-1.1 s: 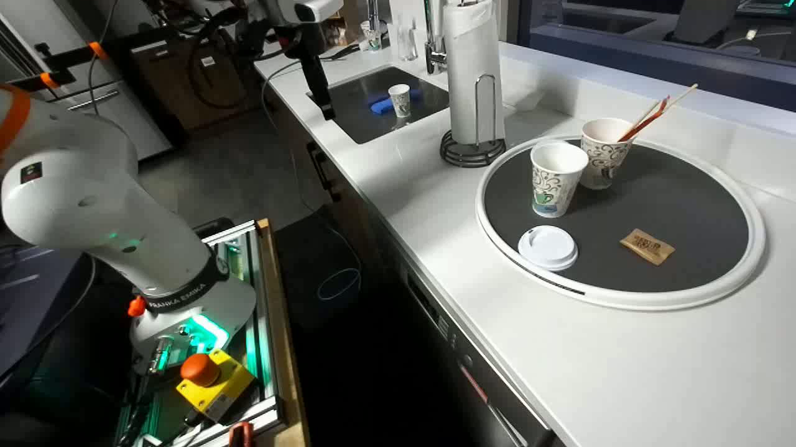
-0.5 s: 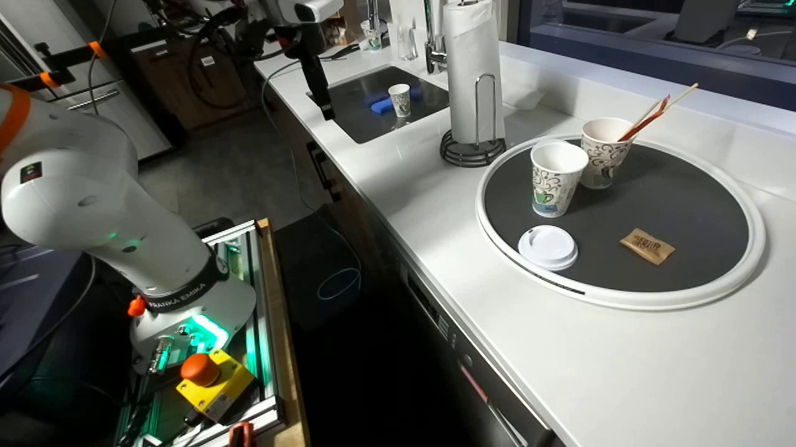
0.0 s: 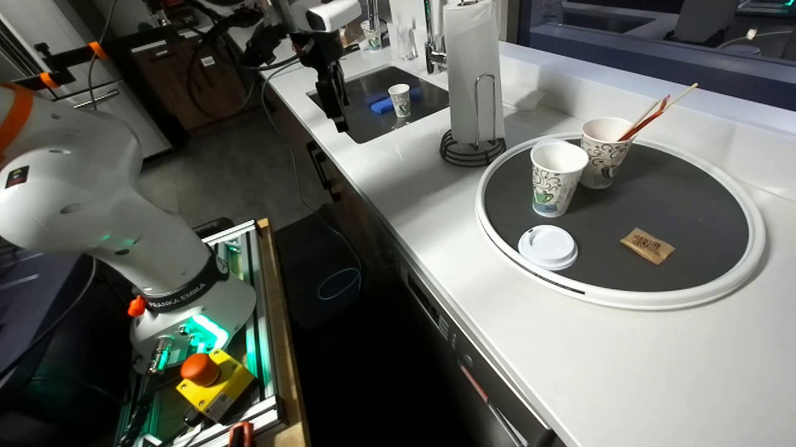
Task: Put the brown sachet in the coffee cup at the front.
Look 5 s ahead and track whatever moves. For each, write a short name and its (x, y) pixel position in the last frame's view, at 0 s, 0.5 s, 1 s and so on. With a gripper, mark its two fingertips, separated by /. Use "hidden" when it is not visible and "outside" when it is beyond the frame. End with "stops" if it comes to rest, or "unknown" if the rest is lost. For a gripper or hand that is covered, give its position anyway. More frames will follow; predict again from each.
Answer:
gripper: (344, 130)/(344, 107) (365, 170)/(381, 138) (382, 178)/(400, 142) (485, 227)/(497, 182) (551, 255)/(562, 207) (588, 234)/(584, 187) (648, 217)/(614, 180) (670, 223)/(629, 189) (650, 249)/(610, 218) (661, 258)/(621, 226) (668, 250)/(623, 221)

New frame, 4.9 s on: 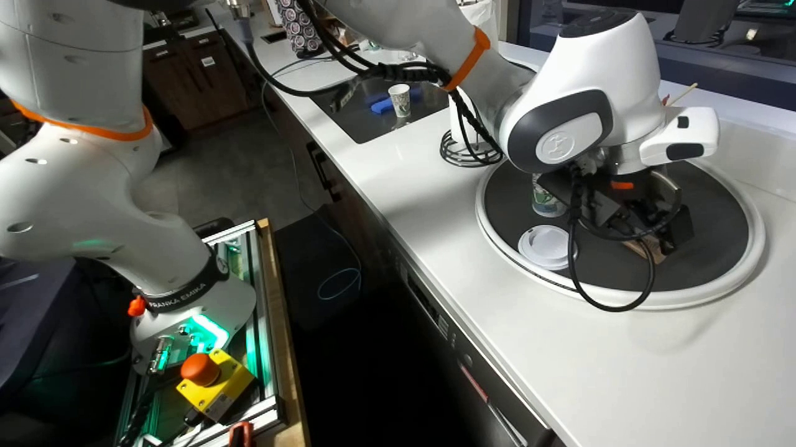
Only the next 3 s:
brown sachet: (647, 246) (651, 244) (656, 242) (661, 239) (674, 216) (608, 176) (541, 135)
white cup lid: (547, 247) (552, 250) (557, 252) (562, 255) stops
gripper: (668, 251)/(624, 222) (670, 255)/(623, 225) (658, 250)/(632, 233) (647, 241)/(644, 239) (658, 217)/(655, 216) (592, 143)/(590, 141) (532, 130)/(530, 127)

